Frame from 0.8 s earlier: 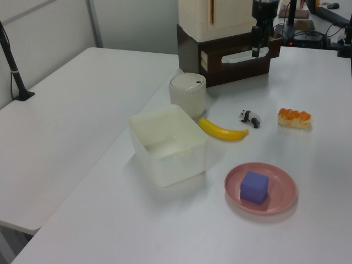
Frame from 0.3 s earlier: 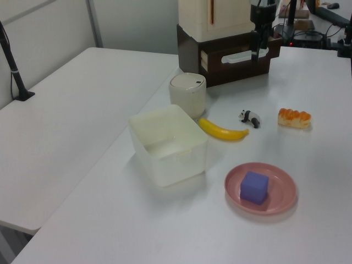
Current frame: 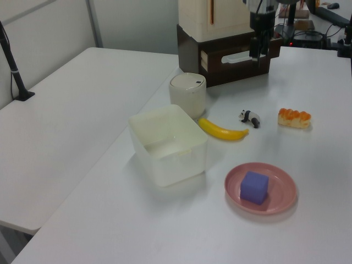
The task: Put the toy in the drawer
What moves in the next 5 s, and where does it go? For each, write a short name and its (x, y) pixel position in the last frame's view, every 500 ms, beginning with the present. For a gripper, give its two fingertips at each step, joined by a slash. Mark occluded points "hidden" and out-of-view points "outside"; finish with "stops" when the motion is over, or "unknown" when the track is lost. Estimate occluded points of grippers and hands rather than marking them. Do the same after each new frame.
toy panda: (250, 118) (250, 118) (250, 118) (248, 117) (242, 92) (241, 55) (240, 36) (237, 42) (235, 49) stops
gripper: (265, 56)/(256, 67) (263, 84)/(254, 95) (258, 109)/(248, 119) (253, 117)/(249, 122) (249, 94)/(244, 99) (245, 51)/(243, 57) (242, 31)/(243, 38) (242, 28)/(243, 38) (239, 28)/(238, 38) (235, 47)/(232, 55) (244, 52)/(238, 62)

